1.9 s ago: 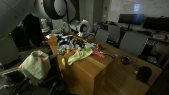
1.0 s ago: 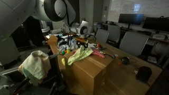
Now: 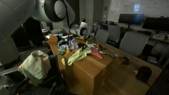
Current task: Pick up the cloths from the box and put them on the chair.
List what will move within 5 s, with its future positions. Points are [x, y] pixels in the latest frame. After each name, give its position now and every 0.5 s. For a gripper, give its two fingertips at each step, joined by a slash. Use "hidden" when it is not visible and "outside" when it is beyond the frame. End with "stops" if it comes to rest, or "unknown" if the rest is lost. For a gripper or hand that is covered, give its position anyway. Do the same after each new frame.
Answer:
light green cloth: [79, 55] [79, 54] [79, 52] [77, 49] [74, 48] [71, 50] [64, 53] [56, 54] [48, 52] [40, 50] [32, 49]
pink cloth: [91, 53] [90, 52] [89, 51] [86, 49] [82, 49] [78, 50] [72, 53] [60, 52] [51, 50] [44, 49] [37, 48]
gripper: [82, 51]/[81, 51] [82, 50]/[81, 50] [82, 47]/[81, 46] [81, 42]/[79, 42] [78, 39]/[76, 39] [74, 41]/[73, 40] [67, 44]/[65, 44] [58, 43]/[56, 44] [50, 40]/[48, 41] [41, 38]/[40, 39] [32, 37]/[30, 38]

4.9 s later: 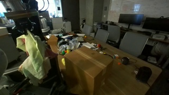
light green cloth: [33, 49] [30, 47] [31, 50] [33, 55] [34, 58] [35, 60] [36, 61] [37, 63] [38, 64] stops
pink cloth: [38, 48] [34, 47] [34, 49] [35, 52] [35, 55] [35, 56] [35, 58] [35, 60] [34, 62] stops
gripper: [33, 38]/[31, 38] [30, 35]/[28, 35] [31, 38]/[30, 39] [35, 44]/[33, 45] [36, 48]/[35, 49] [36, 51]/[35, 52] [35, 51]/[33, 52] [36, 55]/[34, 55] [38, 57]/[36, 58] stops

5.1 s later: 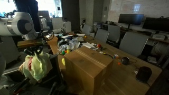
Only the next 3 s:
gripper: [38, 58]/[36, 58] [38, 58]/[37, 58] [42, 57]/[35, 58] [45, 55]/[34, 58] [44, 53]/[33, 56] [43, 44]/[31, 48] [55, 32]/[43, 35]

